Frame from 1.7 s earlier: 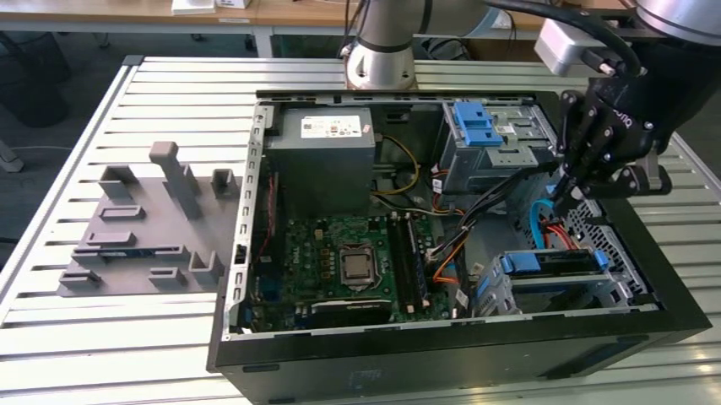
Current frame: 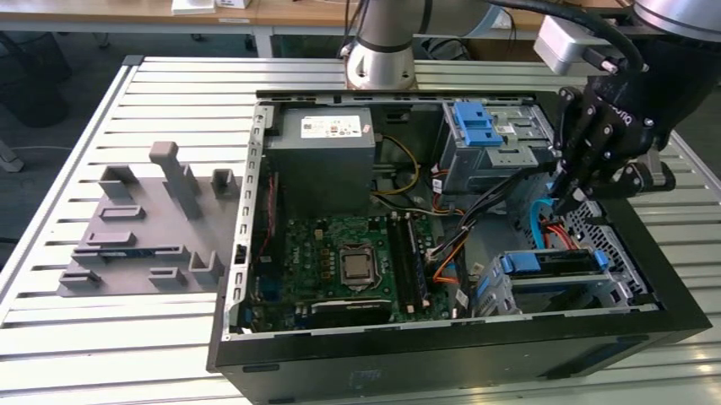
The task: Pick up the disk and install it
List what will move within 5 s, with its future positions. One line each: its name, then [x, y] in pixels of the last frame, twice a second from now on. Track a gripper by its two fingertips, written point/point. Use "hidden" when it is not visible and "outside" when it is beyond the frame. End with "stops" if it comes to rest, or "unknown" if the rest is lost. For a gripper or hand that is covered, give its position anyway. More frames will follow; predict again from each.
gripper: [559, 196]/[566, 208] [558, 194]/[565, 205] [558, 200]/[565, 211] [557, 206]/[564, 217] [556, 211]/[562, 221] [555, 213]/[558, 217] [550, 205]/[552, 209] [552, 215]/[555, 220] stops

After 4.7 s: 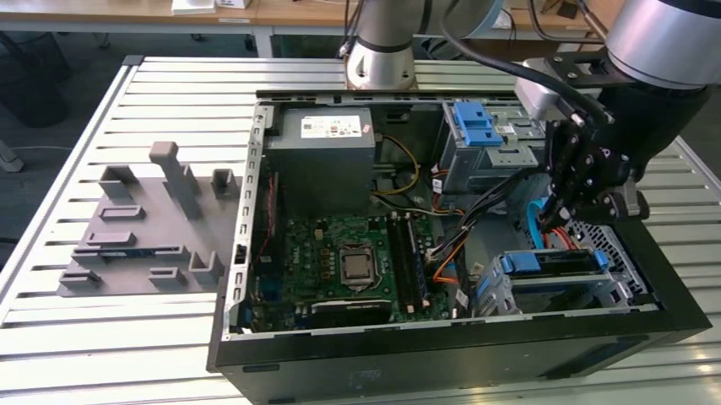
gripper: [551, 218]/[554, 222] [551, 222]/[553, 227] [552, 228]/[555, 233] [551, 228]/[553, 233] [554, 231]/[557, 236] [556, 237]/[559, 242] [555, 236]/[558, 241] [553, 232]/[555, 237] [554, 237]/[556, 242] stops

